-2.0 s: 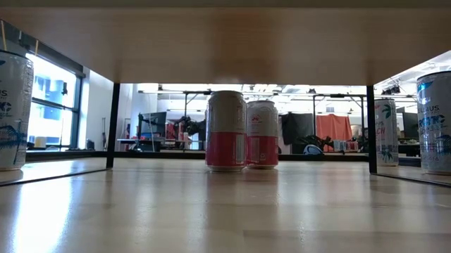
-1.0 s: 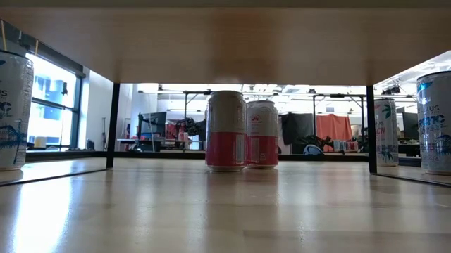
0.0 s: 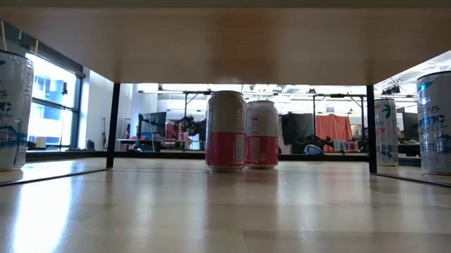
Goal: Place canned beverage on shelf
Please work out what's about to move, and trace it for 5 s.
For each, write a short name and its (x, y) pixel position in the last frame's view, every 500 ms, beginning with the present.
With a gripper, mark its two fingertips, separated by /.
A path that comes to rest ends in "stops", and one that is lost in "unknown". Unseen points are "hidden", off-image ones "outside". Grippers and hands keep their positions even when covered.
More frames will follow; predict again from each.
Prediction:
black robot gripper: outside outside outside outside outside outside outside (246, 95)/(252, 88) (242, 95)/(253, 90) (245, 100)/(257, 96) (248, 105)/(260, 101)

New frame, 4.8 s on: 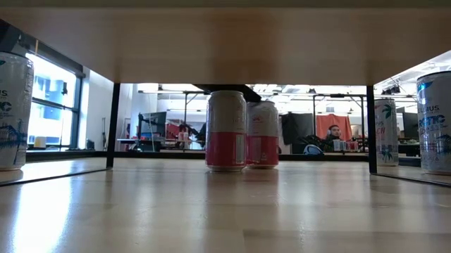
pink and white beverage can: (262, 135) (264, 135) (264, 135) (253, 136) (238, 136) hidden hidden hidden hidden (159, 131) (152, 132)
black robot gripper: (248, 104)/(260, 100) (248, 107)/(260, 104) (247, 110)/(259, 107) (239, 112)/(251, 109) (227, 114)/(238, 111) (221, 115)/(234, 112) (218, 116)/(232, 113) (216, 121)/(231, 117) (183, 122)/(204, 119) (150, 122)/(177, 121) (137, 122)/(165, 123)

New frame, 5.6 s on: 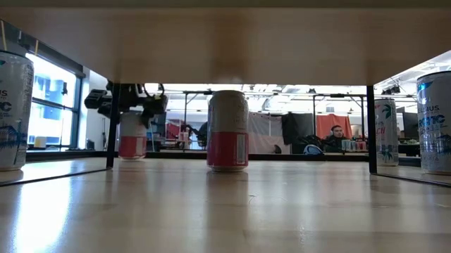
pink and white beverage can: (133, 136) (133, 136) (133, 136) (143, 136) (148, 136) (149, 136) (149, 136) (149, 136) (170, 82) hidden hidden
black robot gripper: (118, 124)/(148, 128) (114, 119)/(140, 121) (110, 113)/(132, 113) (124, 124)/(143, 121) (136, 123)/(151, 120) (143, 111)/(156, 110) (141, 117)/(158, 120) (139, 121)/(160, 126) outside outside outside

